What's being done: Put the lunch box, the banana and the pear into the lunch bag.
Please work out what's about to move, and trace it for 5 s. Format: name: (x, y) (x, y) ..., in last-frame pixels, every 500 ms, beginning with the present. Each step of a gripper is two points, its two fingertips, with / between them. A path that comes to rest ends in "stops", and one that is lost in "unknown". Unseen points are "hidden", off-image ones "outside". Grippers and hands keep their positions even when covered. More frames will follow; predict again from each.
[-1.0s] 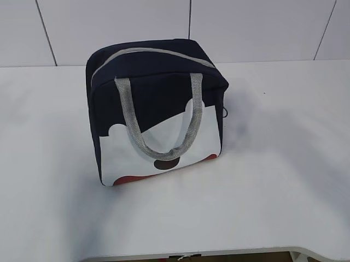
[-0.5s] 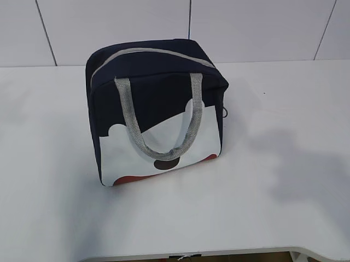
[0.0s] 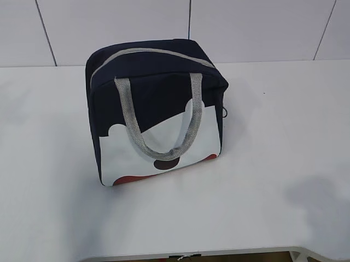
robot's left gripper: outside outside outside outside/(4, 19) outside/(10, 18) (8, 24)/(32, 40) (8, 24)/(31, 40) (13, 76)/(34, 94) outside outside outside

